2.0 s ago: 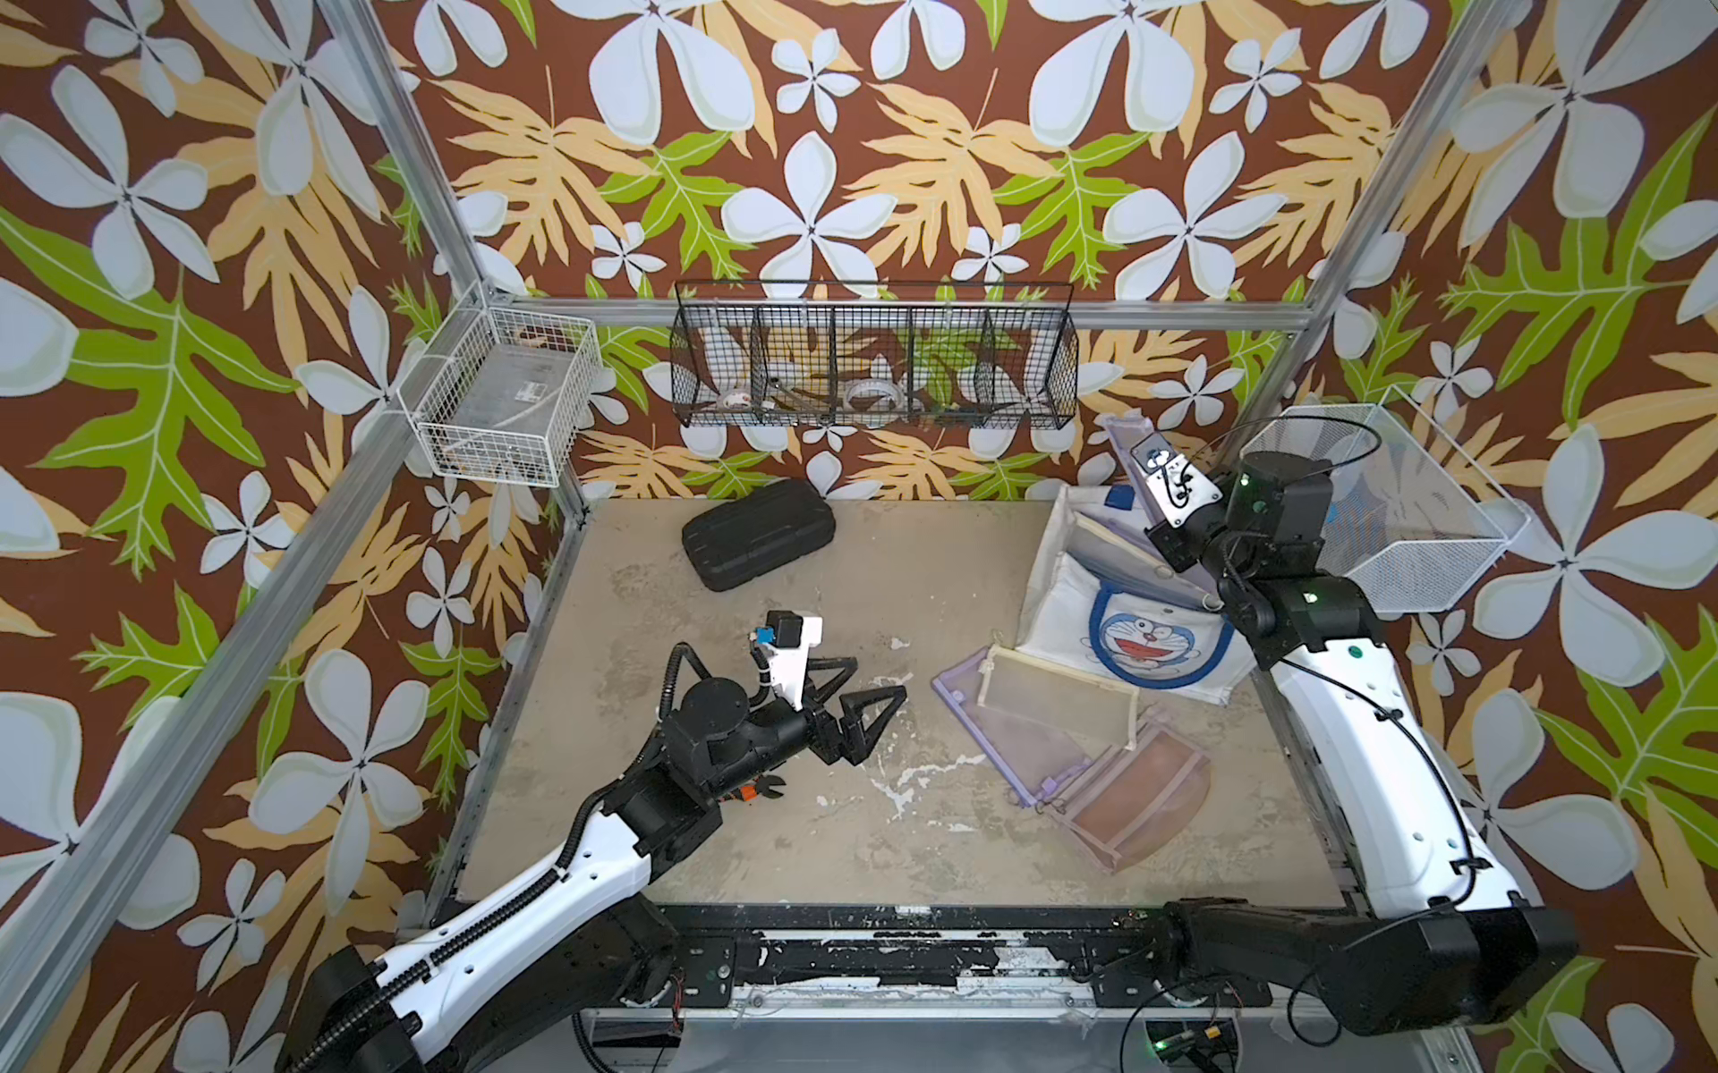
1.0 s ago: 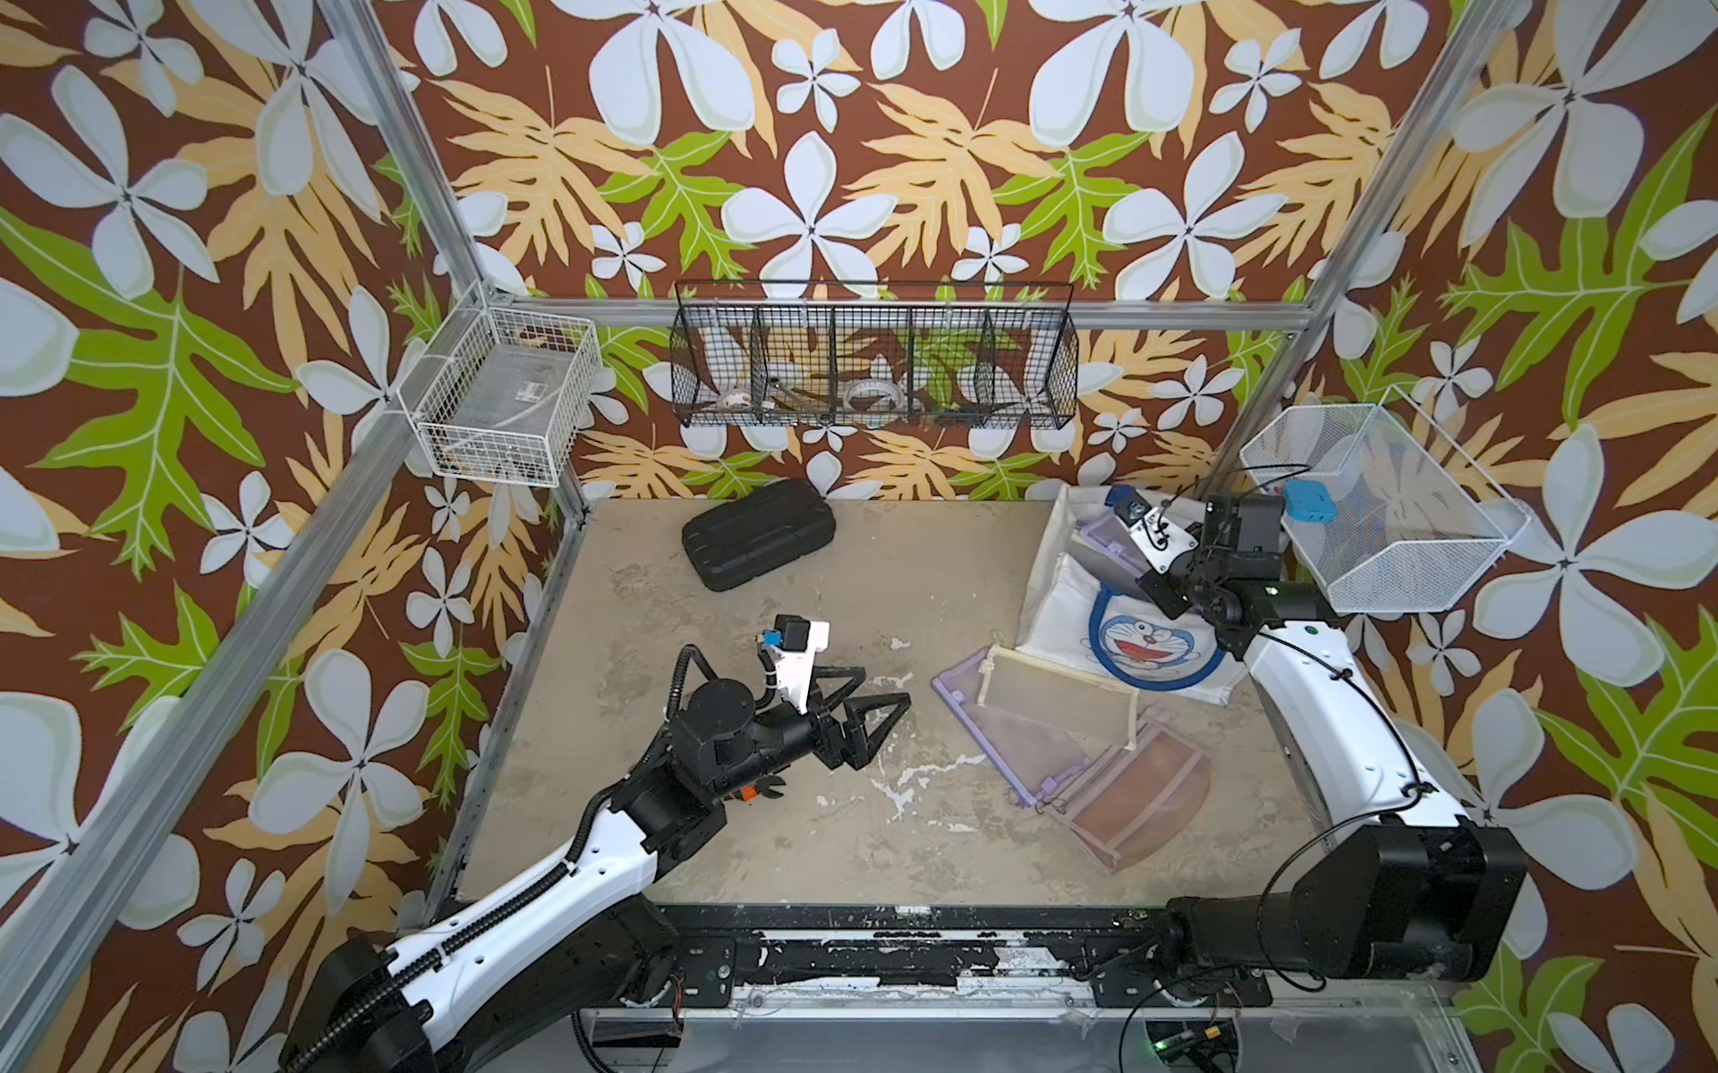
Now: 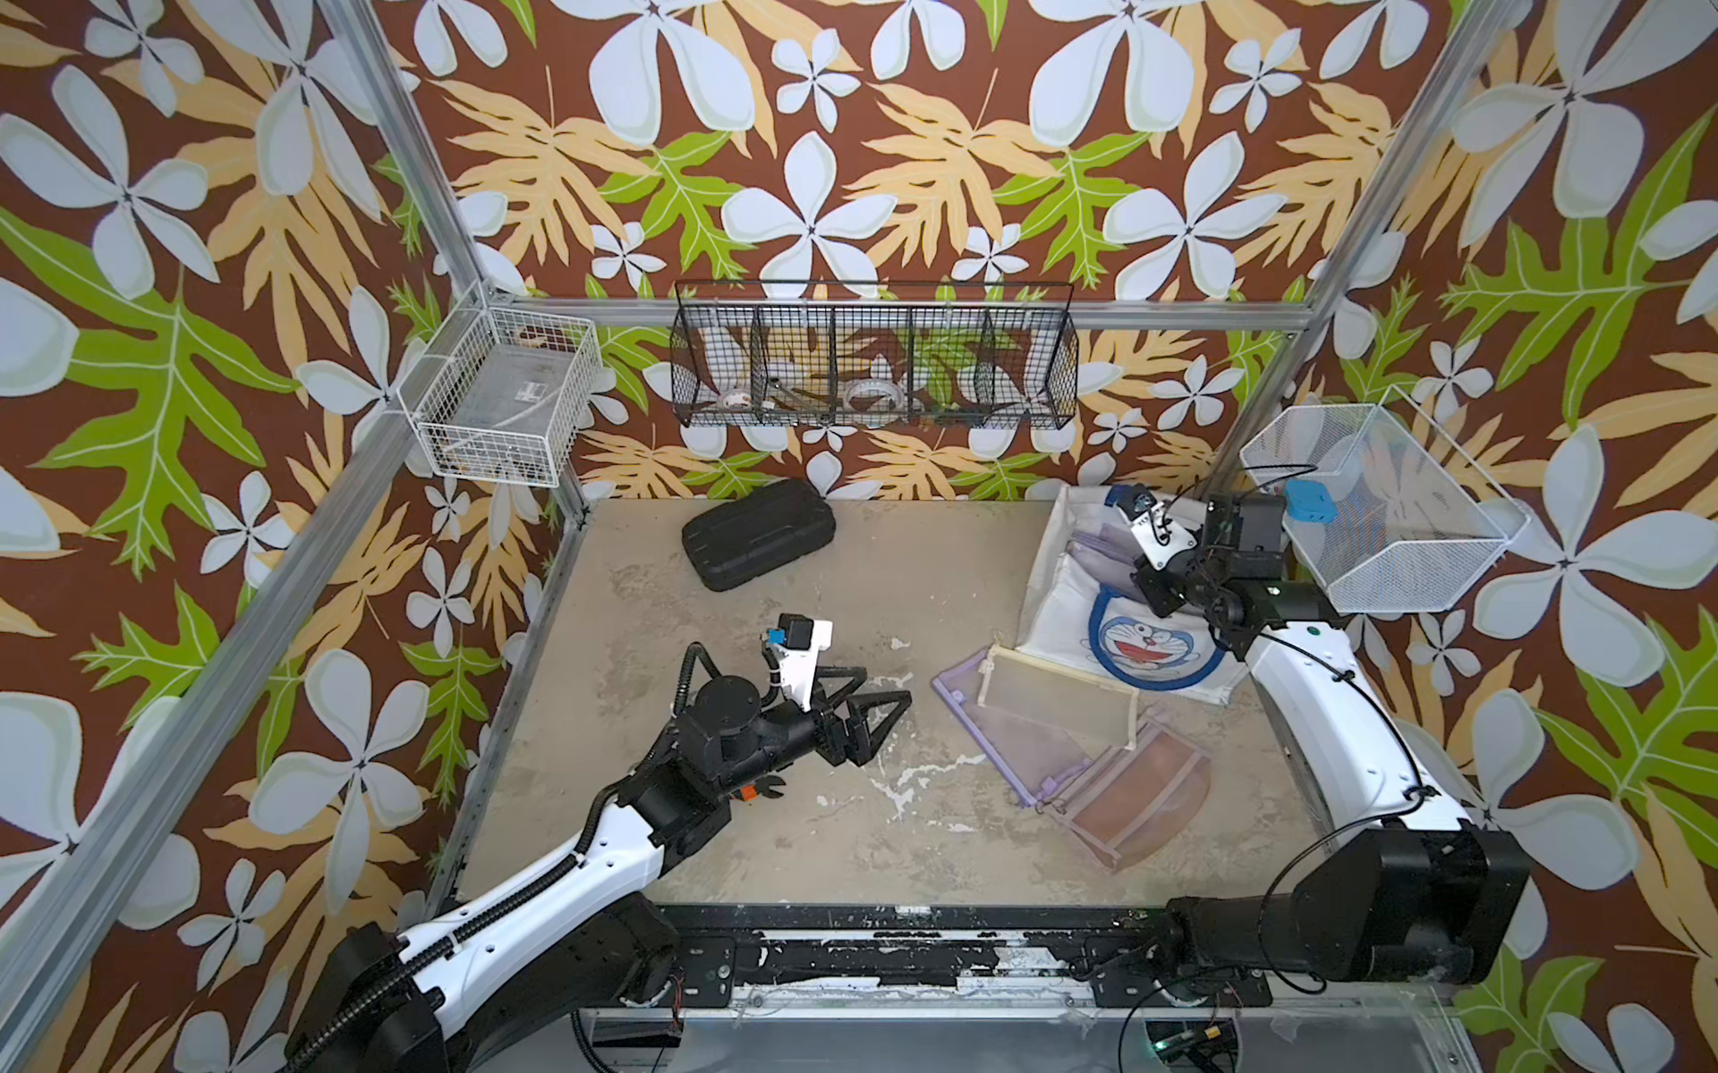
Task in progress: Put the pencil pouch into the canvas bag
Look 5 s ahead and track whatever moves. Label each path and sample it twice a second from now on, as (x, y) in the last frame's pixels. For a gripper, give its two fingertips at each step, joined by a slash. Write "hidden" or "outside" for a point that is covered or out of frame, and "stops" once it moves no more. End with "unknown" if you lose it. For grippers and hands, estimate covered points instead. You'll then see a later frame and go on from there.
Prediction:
cream mesh pouch: (1052, 711) (1052, 711) (1052, 711) (1052, 711) (1052, 711) (1052, 711) (1050, 708) (1015, 708) (937, 663) (931, 711) (934, 722)
robot's left gripper: (866, 673)/(908, 696) (865, 673)/(908, 695) (880, 710)/(928, 717) (943, 723)/(980, 715) (979, 718)/(999, 707) (991, 714)/(1006, 702) (1002, 692)/(1006, 688) (968, 687)/(969, 686) (896, 674)/(898, 676) (879, 718)/(880, 720) (877, 721)/(880, 729)
robot's right gripper: (1136, 560)/(1152, 549) (1120, 568)/(1122, 567) (1123, 527)/(1160, 510) (1058, 646)/(1106, 627) (1058, 667)/(1128, 644) (1056, 666)/(1125, 643) (1053, 668)/(1121, 645) (1044, 665)/(1109, 639) (990, 662)/(1022, 606) (967, 731)/(972, 668) (963, 715)/(964, 709)

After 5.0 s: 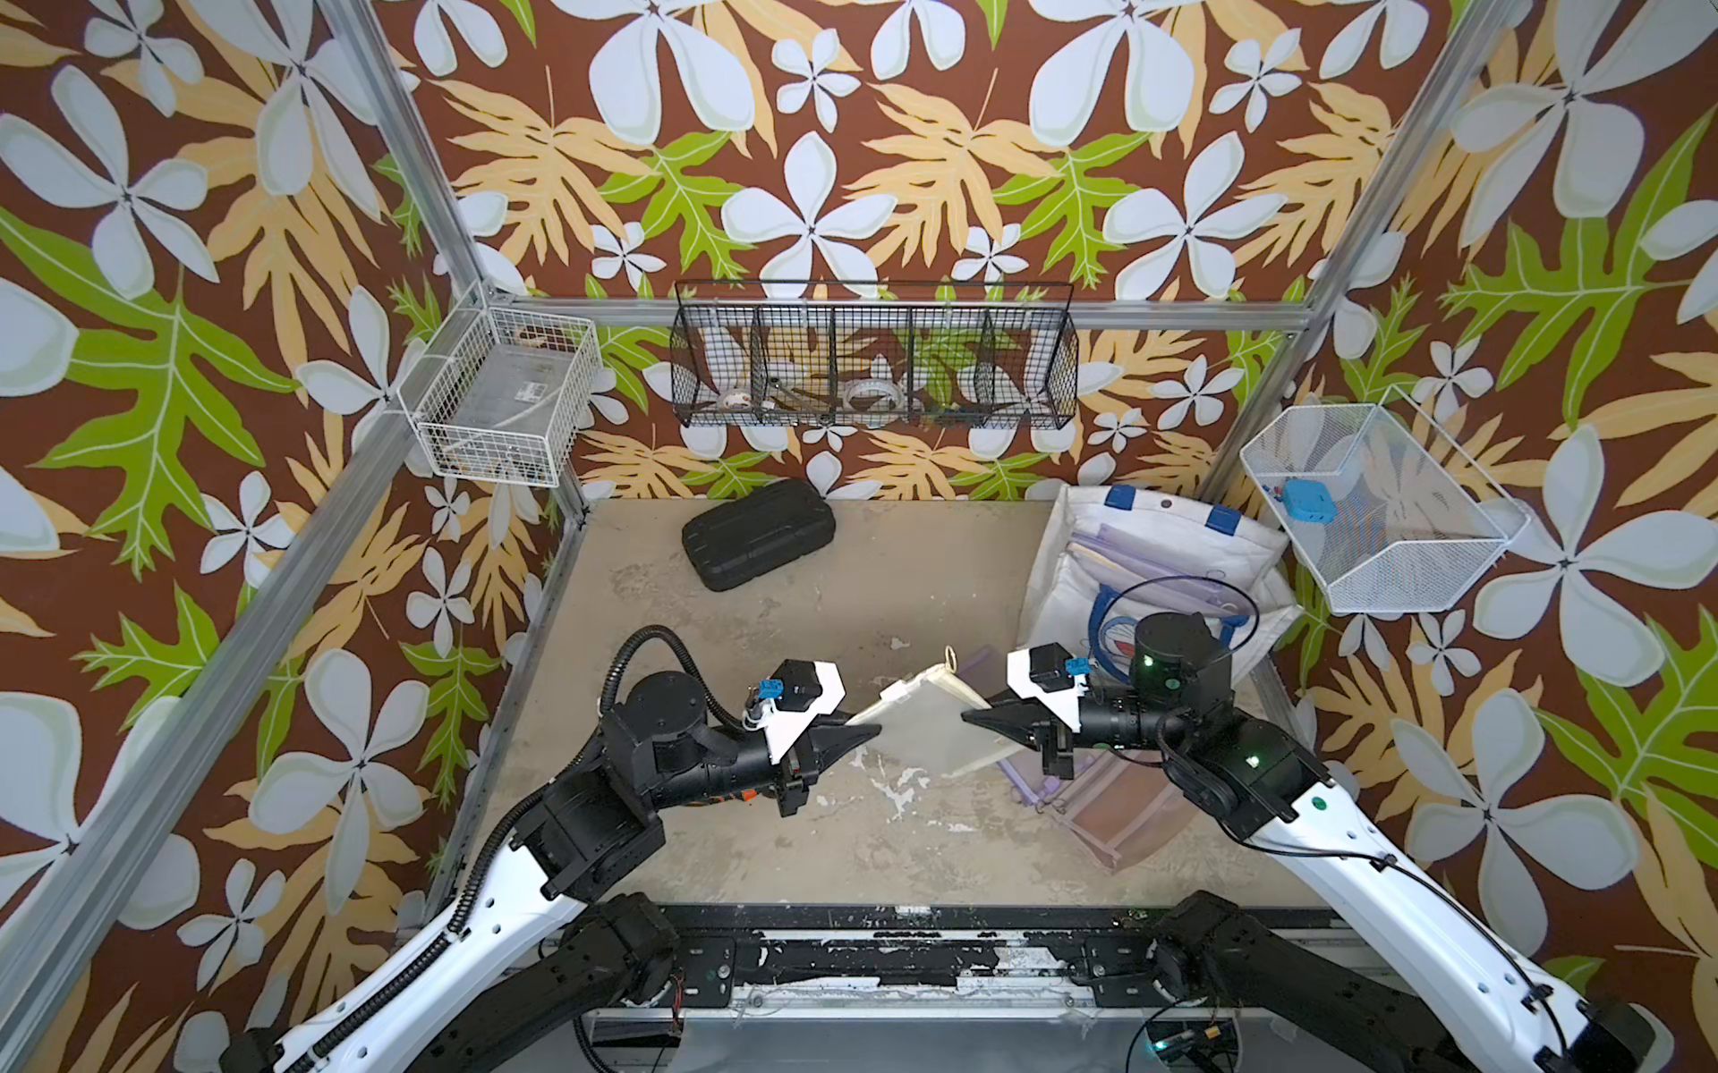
cream mesh pouch: (934, 722) (972, 555) (1054, 479) (1116, 488) (1136, 517) (1144, 539) (1148, 550) stops
purple mesh pouch: (1012, 724) (1012, 724) (1012, 724) (1012, 724) (1012, 724) (1012, 724) (1012, 724) (1012, 724) (1012, 724) (1010, 722) (956, 728)
robot's left gripper: (877, 721)/(880, 729) (816, 674)/(873, 709) (833, 687)/(879, 722) (842, 694)/(884, 730) (845, 700)/(885, 735) (847, 699)/(887, 733) (854, 695)/(897, 725) (911, 754)/(955, 759) (934, 714)/(975, 707) (914, 709)/(950, 702) (886, 720)/(919, 712)
robot's right gripper: (963, 715)/(964, 709) (1013, 570)/(1015, 568) (1088, 492)/(1090, 489) (1176, 499)/(1178, 496) (1167, 529)/(1169, 527) (1166, 549)/(1187, 528) (1167, 519)/(1201, 495) (1051, 608)/(1124, 574) (1023, 706)/(1086, 692) (998, 723)/(1054, 721) (947, 734)/(996, 726)

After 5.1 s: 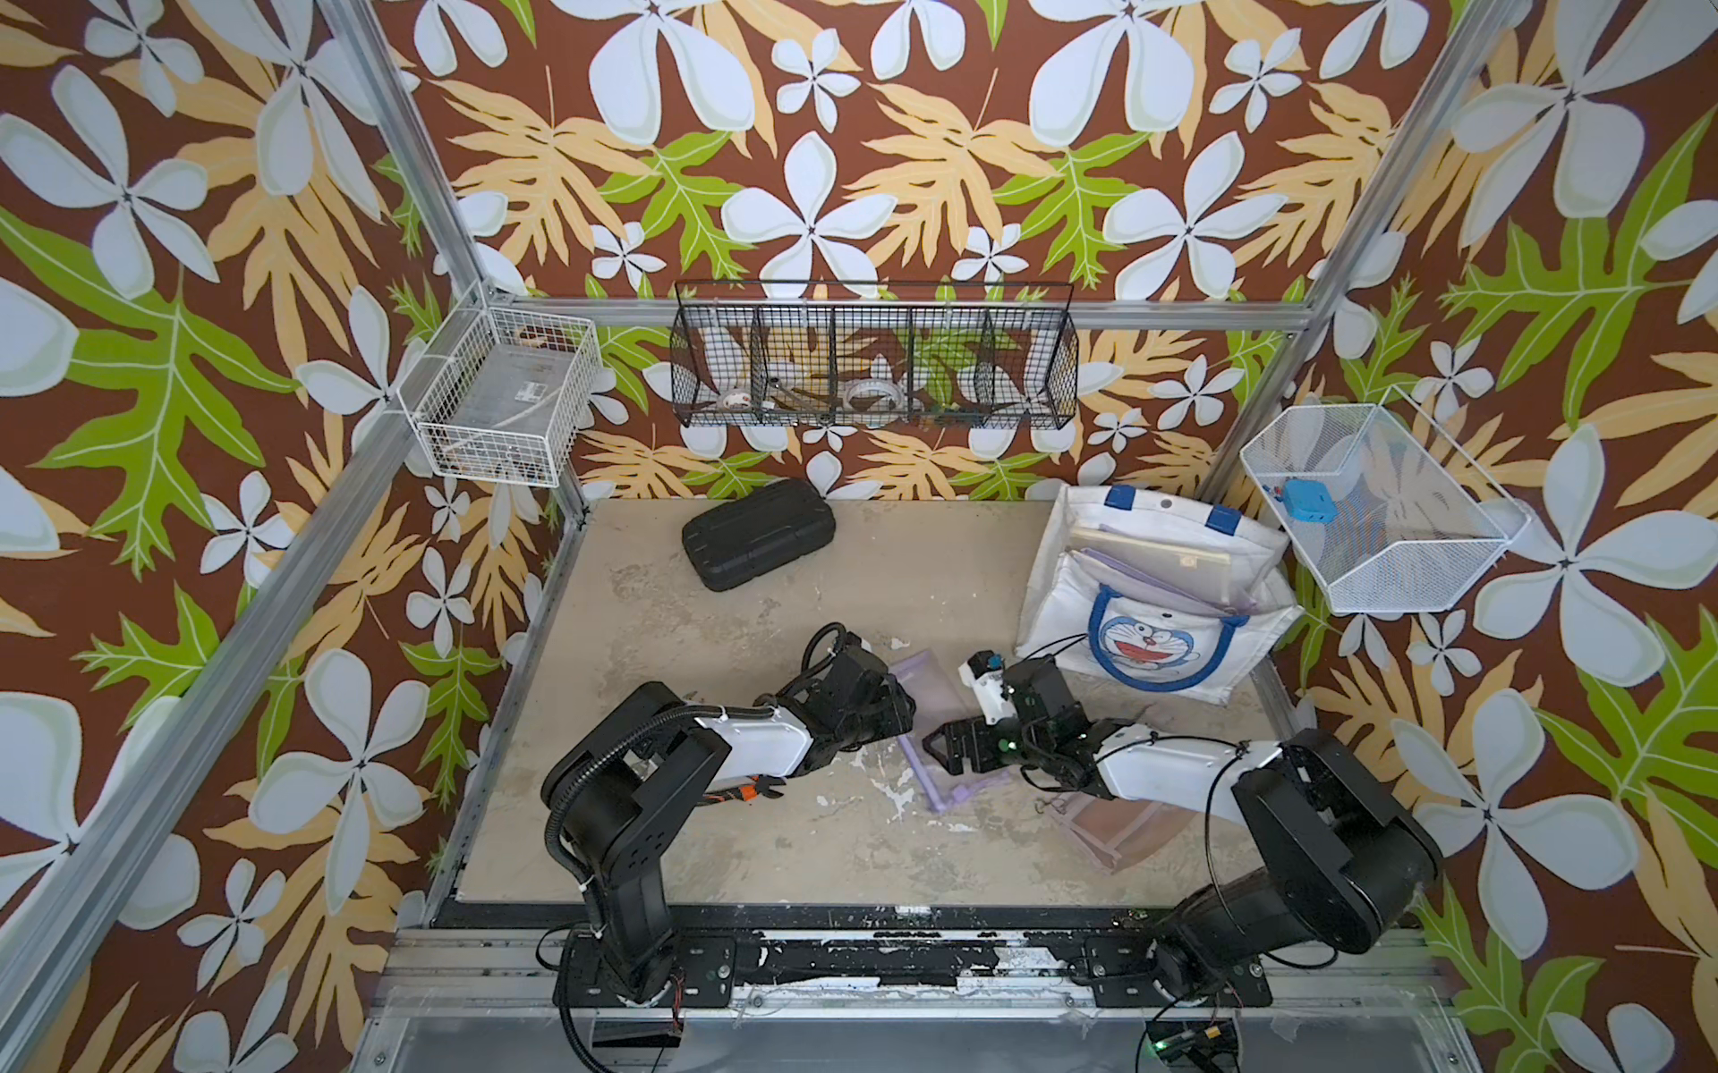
purple mesh pouch: (942, 730) (931, 737) (914, 740) (889, 747) (872, 700) (886, 679) (891, 676) (1022, 538) (1098, 502) (1119, 536) (1135, 539)
robot's left gripper: (881, 717)/(912, 707) (876, 715)/(897, 708) (870, 724)/(894, 719) (890, 734)/(893, 734) (864, 675)/(867, 675) (876, 658)/(878, 658) (878, 660)/(886, 663) (812, 667)/(860, 664) (840, 685)/(879, 688) stops
robot's right gripper: (926, 749)/(973, 738) (928, 761)/(976, 755) (921, 756)/(957, 750) (909, 763)/(939, 758) (922, 706)/(958, 683) (906, 700)/(927, 677) (901, 688)/(903, 686) (1045, 544)/(1048, 543) (1134, 500)/(1136, 498) (1181, 556)/(1184, 554) (1169, 551)/(1171, 549)

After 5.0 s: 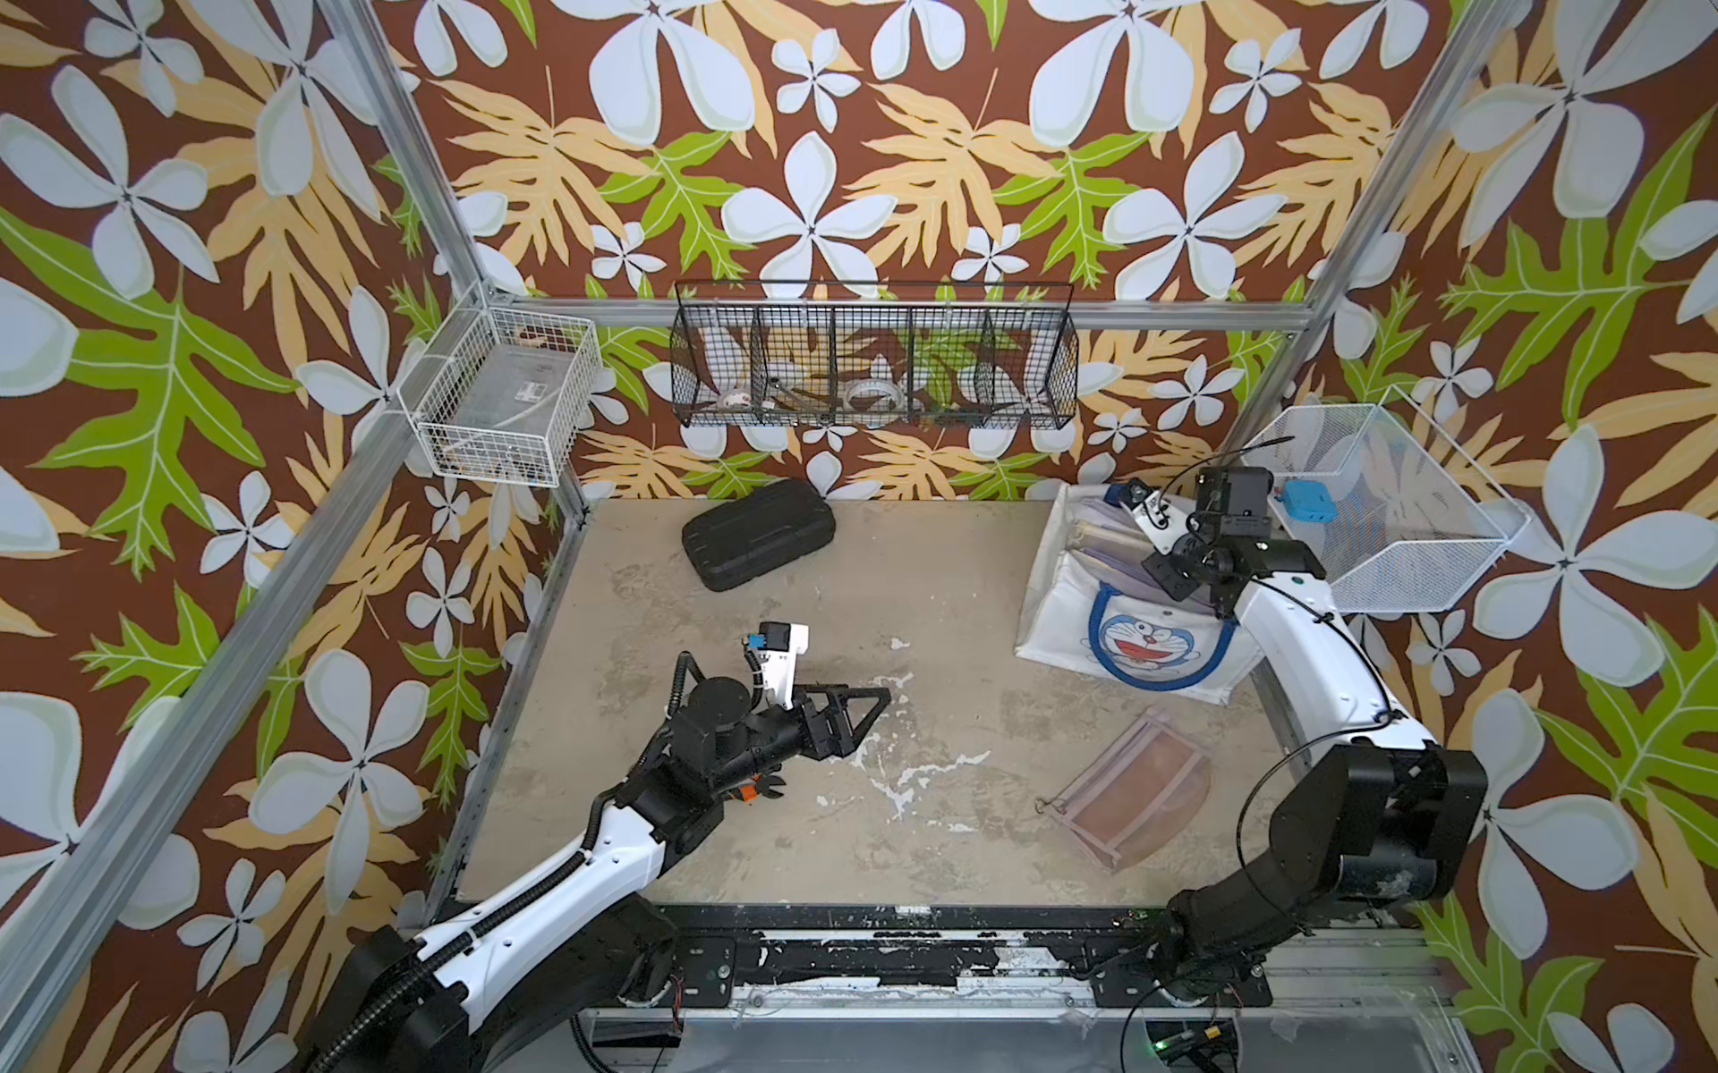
pink mesh pouch: (1130, 789) (1130, 789) (1130, 789) (1130, 789) (1130, 789) (1130, 789) (1117, 764) (1026, 744) (940, 637) (948, 613) (985, 624)
robot's left gripper: (850, 690)/(888, 695) (850, 701)/(889, 704) (853, 699)/(891, 701) (902, 713)/(945, 723) (1041, 809)/(1087, 852) (1070, 812)/(1115, 870) (1096, 810)/(1122, 850) (1031, 804)/(1034, 808) (899, 680)/(902, 682) (884, 669)/(883, 673) (871, 719)/(869, 724)
robot's right gripper: (1169, 551)/(1171, 549) (1144, 561)/(1176, 539) (1132, 550)/(1153, 539) (1138, 545)/(1177, 529) (1117, 570)/(1192, 555) (1173, 610)/(1249, 621) (1185, 593)/(1259, 605) (1177, 598)/(1250, 608) (1103, 599)/(1151, 583) (976, 726)/(974, 638) (981, 713)/(973, 615)

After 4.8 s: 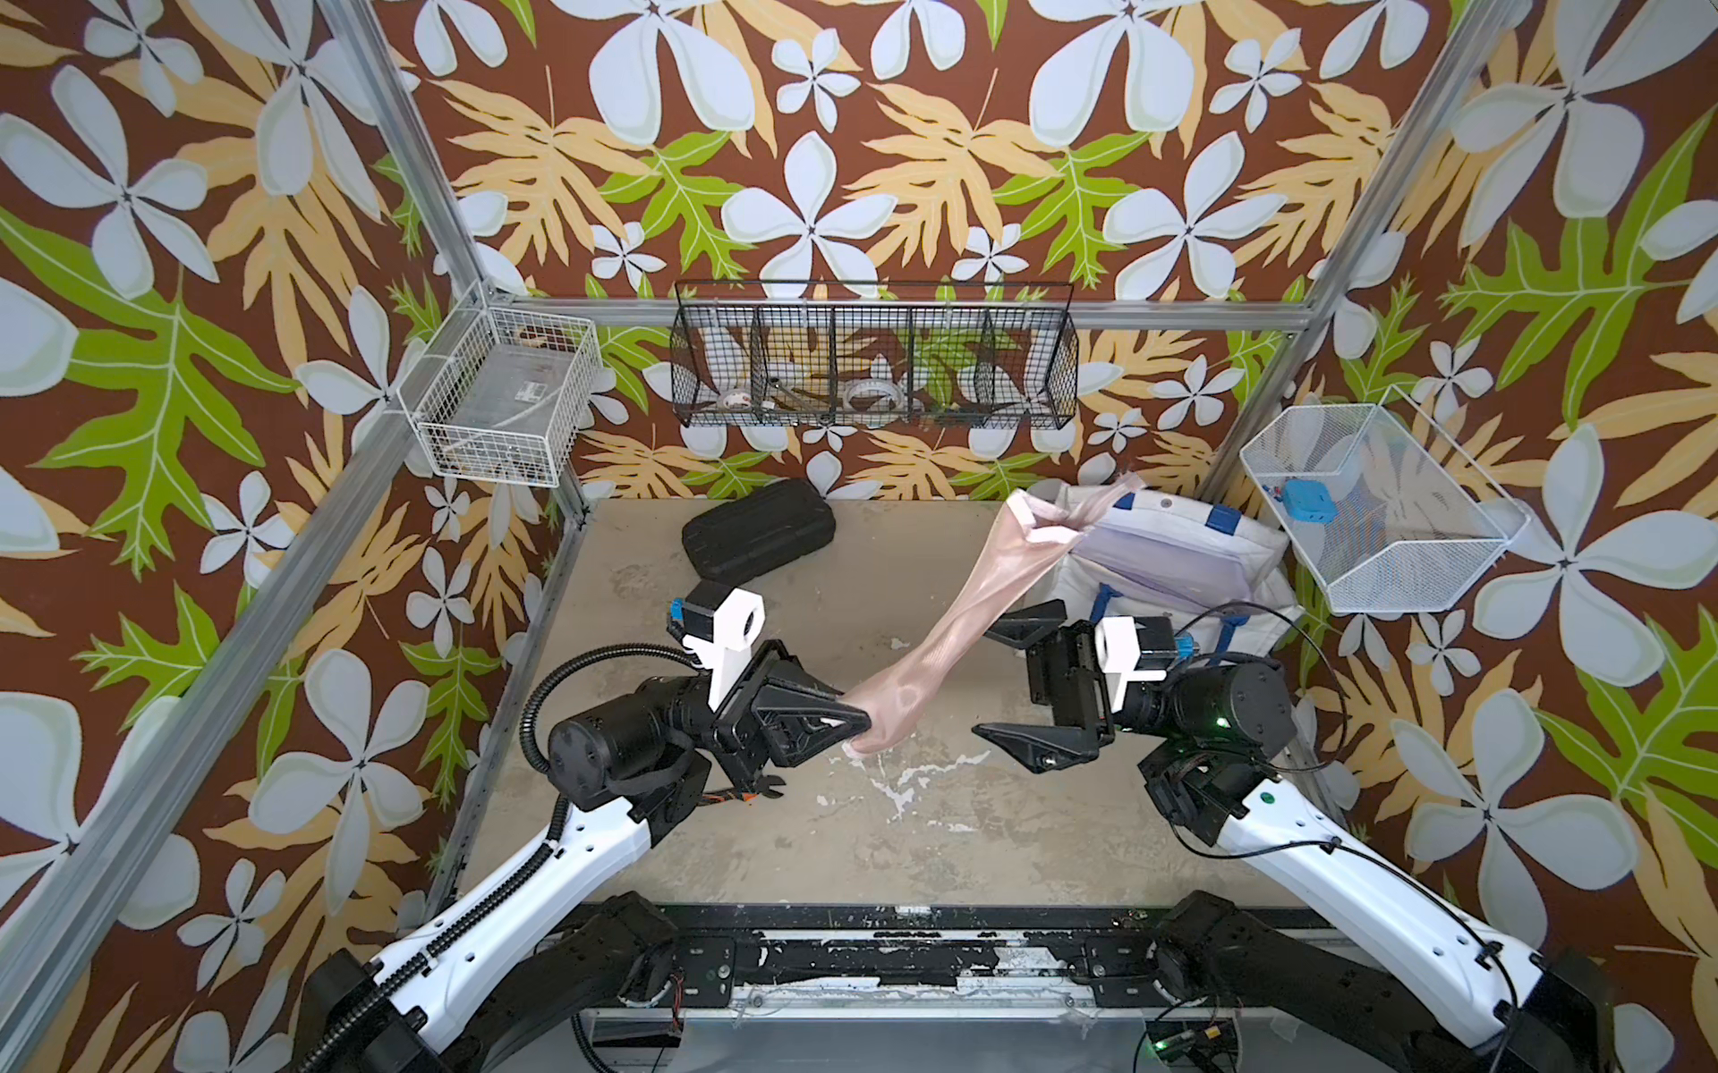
pink mesh pouch: (969, 614) (1017, 644) (1033, 525) (1101, 474) (1125, 495) (1131, 502) (1131, 517) (1130, 542) (1138, 544) (1146, 547) (1152, 550)
robot's left gripper: (869, 708)/(867, 714) (884, 723)/(882, 728) (860, 618)/(864, 663) (807, 645)/(853, 669) (822, 654)/(863, 678) (825, 658)/(864, 682) (833, 664)/(868, 685) (839, 667)/(871, 689) (839, 669)/(868, 691) (834, 664)/(863, 685) (826, 659)/(856, 676)
robot's right gripper: (976, 723)/(969, 624) (982, 690)/(976, 637) (1014, 552)/(1016, 549) (1096, 475)/(1099, 474) (1173, 516)/(1175, 514) (1177, 523)/(1187, 513) (1195, 535)/(1197, 533) (1199, 561)/(1222, 542) (1245, 568)/(1254, 564) (1168, 561)/(1175, 558) (1152, 567)/(1156, 565)

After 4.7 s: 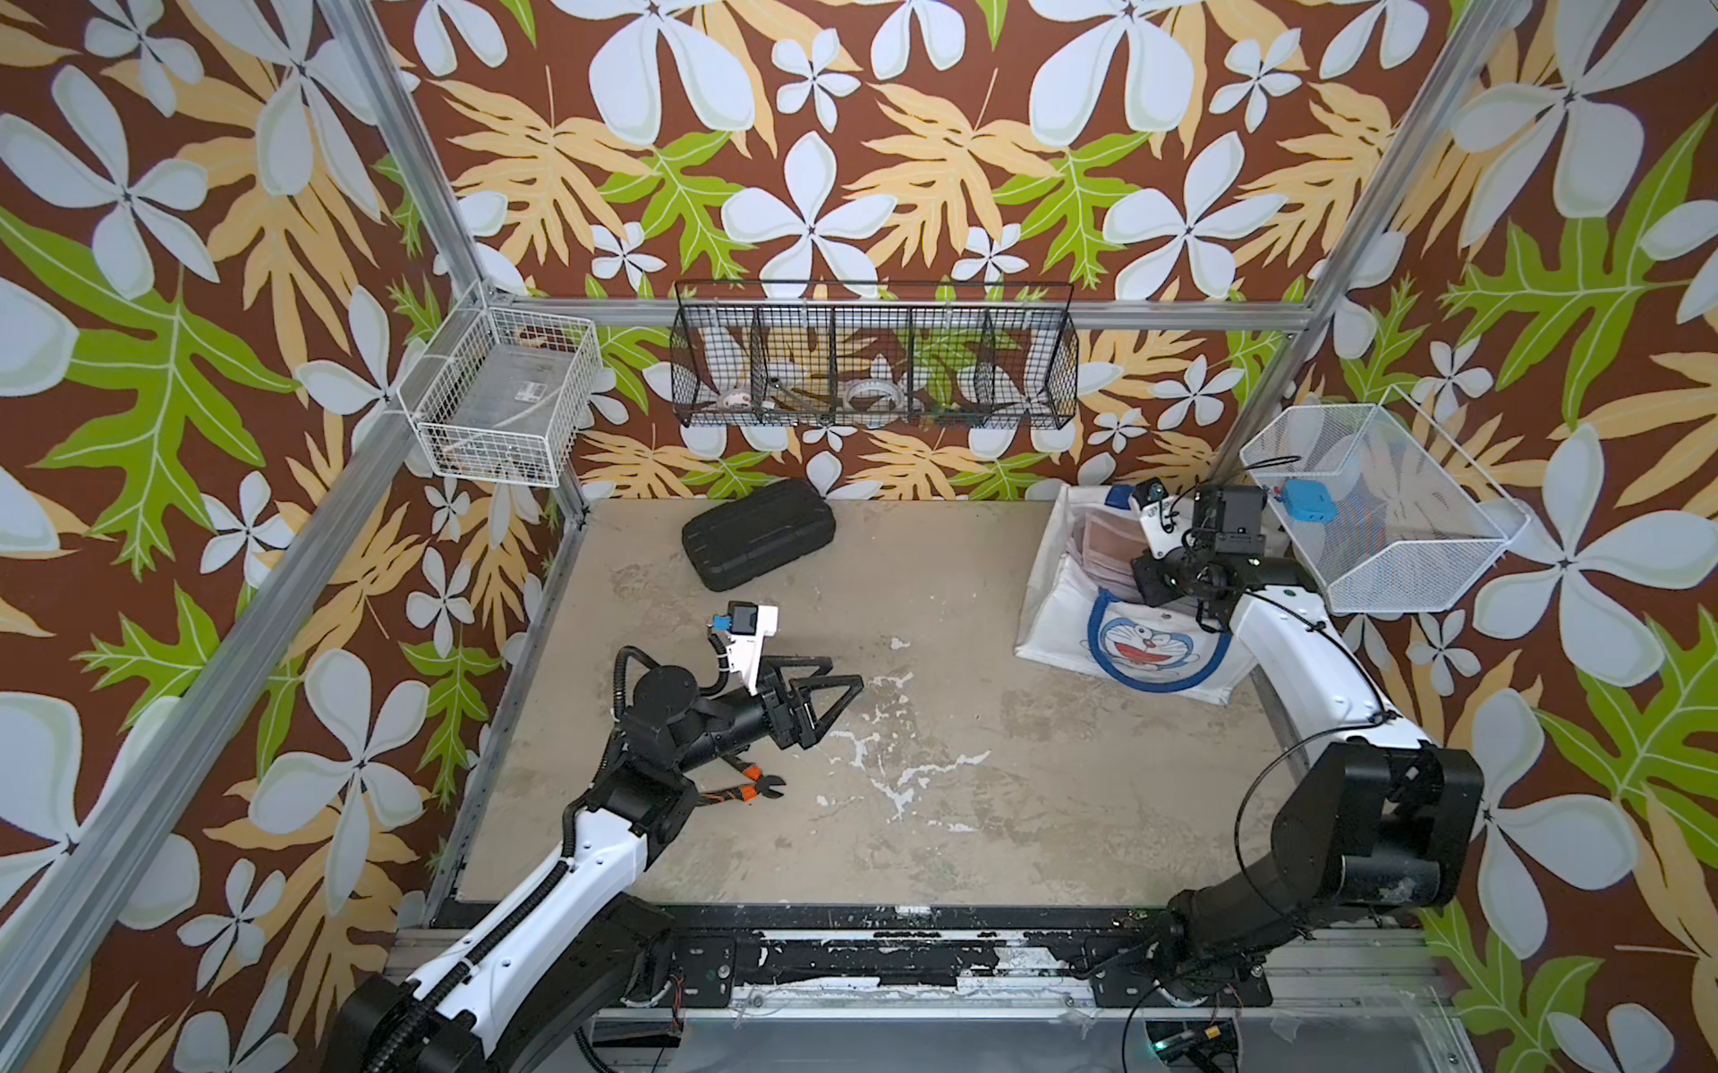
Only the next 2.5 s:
robot's left gripper: (831, 662)/(859, 681) (826, 659)/(855, 675) (792, 635)/(840, 645) (661, 673)/(722, 647) (614, 671)/(680, 646) (634, 668)/(702, 654)
robot's right gripper: (1147, 563)/(1152, 561) (1160, 544)/(1171, 540) (1029, 637)/(1095, 600) (1095, 675)/(1167, 679) (1112, 675)/(1183, 686) (1105, 651)/(1176, 660)

